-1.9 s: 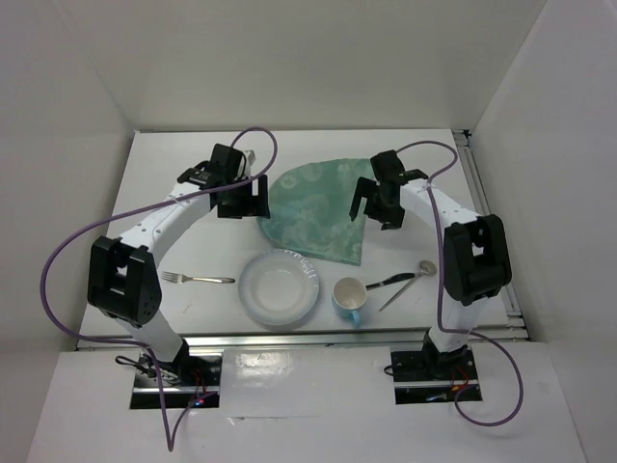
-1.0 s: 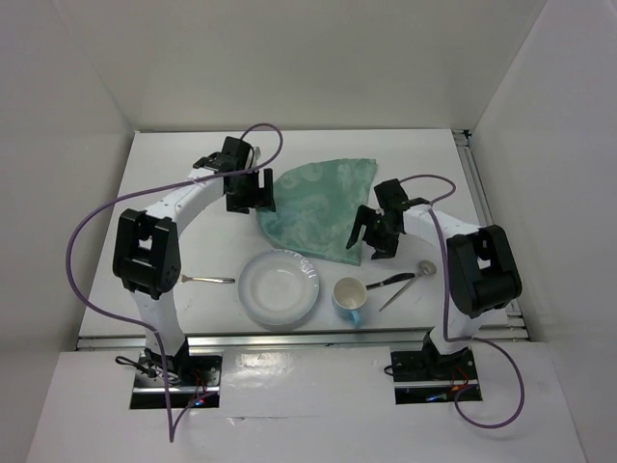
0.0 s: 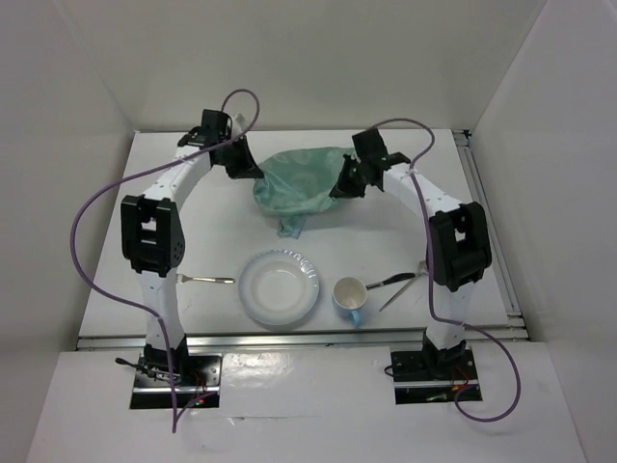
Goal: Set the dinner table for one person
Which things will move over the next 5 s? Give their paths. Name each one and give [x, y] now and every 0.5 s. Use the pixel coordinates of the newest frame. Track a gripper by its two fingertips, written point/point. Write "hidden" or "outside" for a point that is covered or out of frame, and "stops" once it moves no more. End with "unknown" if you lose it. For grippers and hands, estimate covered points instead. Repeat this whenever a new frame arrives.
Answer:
green cloth placemat: [303, 184] [314, 193] [322, 199] [328, 201] [327, 199] [314, 186] [301, 181] [290, 183] [288, 184] [288, 184] [285, 168]
robot's left gripper: [261, 175]/[261, 175] [279, 142]/[301, 140] [224, 188]/[239, 181] [221, 193]/[240, 178] [243, 189]/[243, 189] [233, 171]/[233, 171] [217, 129]/[217, 129] [199, 183]/[222, 169] [217, 231]/[235, 218] [226, 227]/[230, 224] [215, 182]/[215, 182]
robot's right gripper: [332, 195]/[332, 195] [362, 182]/[362, 182] [394, 220]/[396, 221] [396, 210]/[421, 225] [390, 233]/[414, 248] [395, 231]/[395, 231] [399, 176]/[399, 176] [379, 185]/[379, 185] [377, 195]/[377, 195] [377, 197]/[377, 197] [381, 186]/[381, 186]

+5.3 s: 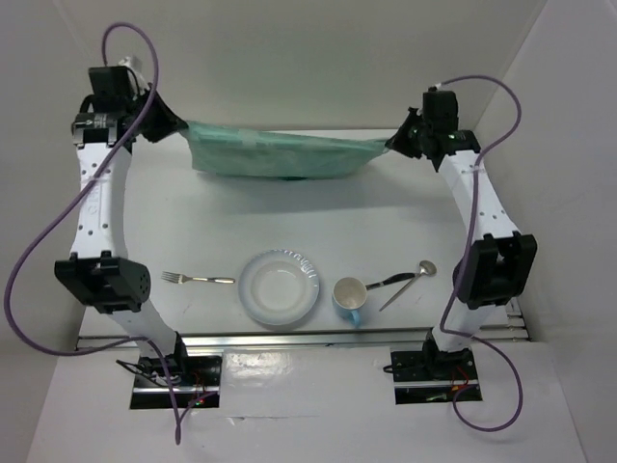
green cloth placemat: [281, 152] [297, 171] [295, 193] [296, 197] [295, 201] [293, 205] [296, 212] stops
robot's left gripper: [184, 125]/[184, 125] [161, 119]/[161, 119] [192, 130]/[192, 130] [204, 164]/[222, 151] [227, 195]/[227, 195] [227, 220]/[227, 220] [223, 232]/[223, 232] [221, 239]/[221, 239] [220, 230]/[242, 225] [231, 239]/[258, 236] [226, 239]/[254, 235]
robot's right gripper: [390, 144]/[390, 144] [420, 111]/[420, 111] [390, 131]/[390, 131] [373, 158]/[389, 166] [371, 205]/[371, 205] [371, 214]/[371, 214] [377, 220]/[377, 220] [380, 227]/[381, 227] [361, 189]/[386, 197] [353, 247]/[383, 254] [352, 295]/[378, 302]

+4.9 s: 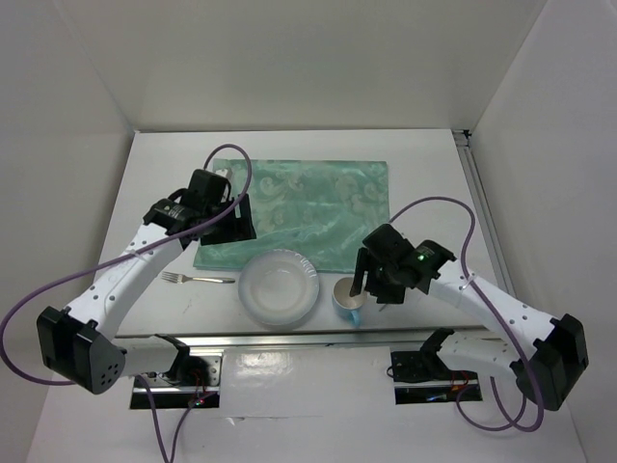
white plate: [279, 287] [279, 287] [279, 287] [279, 287] [279, 287] [279, 287] [279, 287] [279, 287] [281, 286] [281, 282] [282, 263]
light blue mug: [350, 299] [348, 298] [350, 233] [355, 181] [362, 164] stops
robot's left gripper: [227, 239]/[255, 235] [226, 239]/[254, 235] [228, 239]/[253, 235] [232, 264]/[260, 260] [233, 282]/[262, 279] [230, 288]/[260, 284] [229, 294]/[258, 286] [235, 297]/[259, 286] [246, 296]/[261, 289] [252, 290]/[258, 287] [253, 264]/[257, 263]
robot's right gripper: [352, 292]/[378, 299] [360, 296]/[365, 298] [362, 261]/[364, 262] [373, 173]/[375, 173] [377, 166]/[379, 166] [377, 171]/[379, 172] [361, 165]/[387, 174] [371, 140]/[401, 151] [380, 147]/[411, 158] [385, 147]/[416, 158] [387, 152]/[418, 163]

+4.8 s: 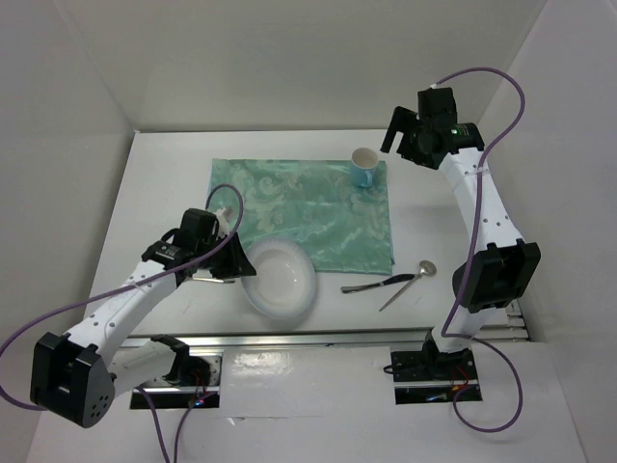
white plate: [279, 278] [288, 240] [295, 208] stops
metal spoon: [411, 283] [411, 283] [411, 283] [411, 283] [411, 283] [411, 283] [411, 283] [411, 283] [411, 255] [394, 239] [362, 231]
robot's left gripper: [250, 273]/[255, 272] [257, 233]/[262, 232] [271, 206]/[275, 204] [277, 202]/[280, 199] [275, 207]/[281, 202] [258, 204]/[279, 192] [242, 205]/[267, 196] [244, 202]/[268, 194] [244, 202]/[268, 194] [236, 206]/[261, 196] [213, 230]/[238, 216]
robot's right gripper: [385, 149]/[417, 160] [393, 155]/[424, 167] [396, 171]/[427, 183] [397, 180]/[428, 191] [394, 211]/[425, 222] [396, 263]/[417, 276] [402, 282]/[410, 290] [398, 284]/[407, 292] [410, 276]/[412, 278] [370, 233]/[373, 234] [351, 230]/[354, 231]

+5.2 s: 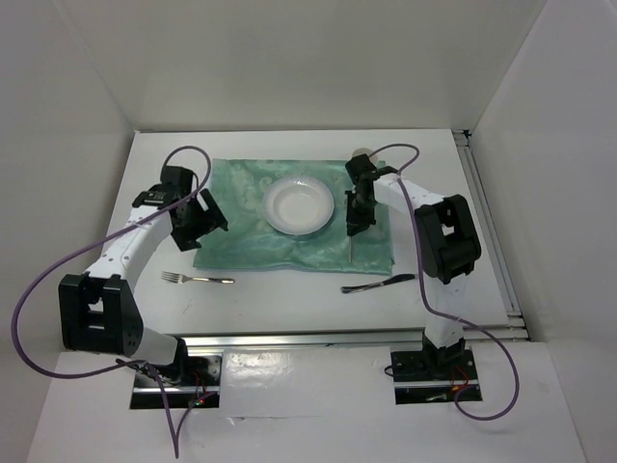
metal fork: [197, 279] [197, 279] [197, 279] [197, 279] [196, 276] [196, 257] [225, 221] [240, 219] stops
robot's left gripper: [199, 245]/[225, 228] [182, 272]/[203, 249] [191, 290]/[208, 268] [196, 289]/[208, 270] [201, 284]/[204, 280] [194, 284]/[195, 283] [227, 221]/[228, 221] [240, 220]/[241, 220] [229, 223]/[249, 224] [219, 205]/[243, 203] [218, 206]/[242, 205]
robot's right gripper: [349, 233]/[352, 233] [340, 233]/[358, 235] [340, 212]/[360, 215] [344, 217]/[362, 219] [345, 218]/[363, 220] [347, 218]/[365, 220] [371, 231]/[389, 236] [383, 254]/[402, 263] [383, 272]/[400, 284] [370, 278]/[385, 289] [368, 282]/[377, 290]

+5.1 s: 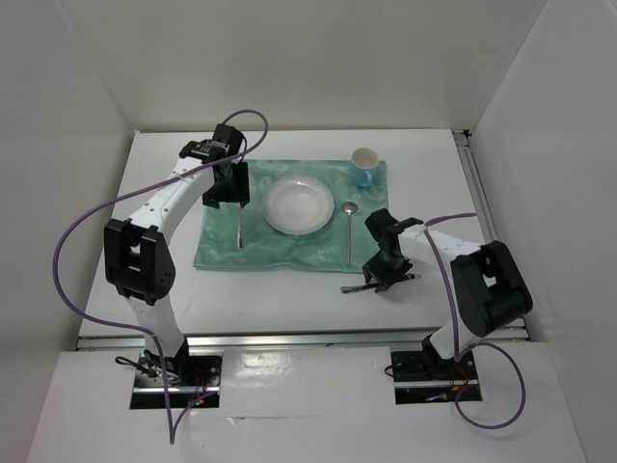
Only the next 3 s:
metal table knife: [382, 283] [383, 284] [389, 284] [388, 264] [367, 229] stops
robot's left gripper: [218, 206]/[242, 205] [218, 206]/[242, 205] [218, 206]/[242, 205] [218, 206]/[242, 205] [217, 207]/[241, 205] [214, 206]/[238, 204] [196, 183]/[230, 176]
robot's right gripper: [369, 281]/[378, 291] [374, 285]/[379, 290] [387, 291]/[389, 294] [386, 252]/[390, 254] [365, 232]/[368, 232] [356, 223]/[385, 223] [412, 194]/[443, 210]

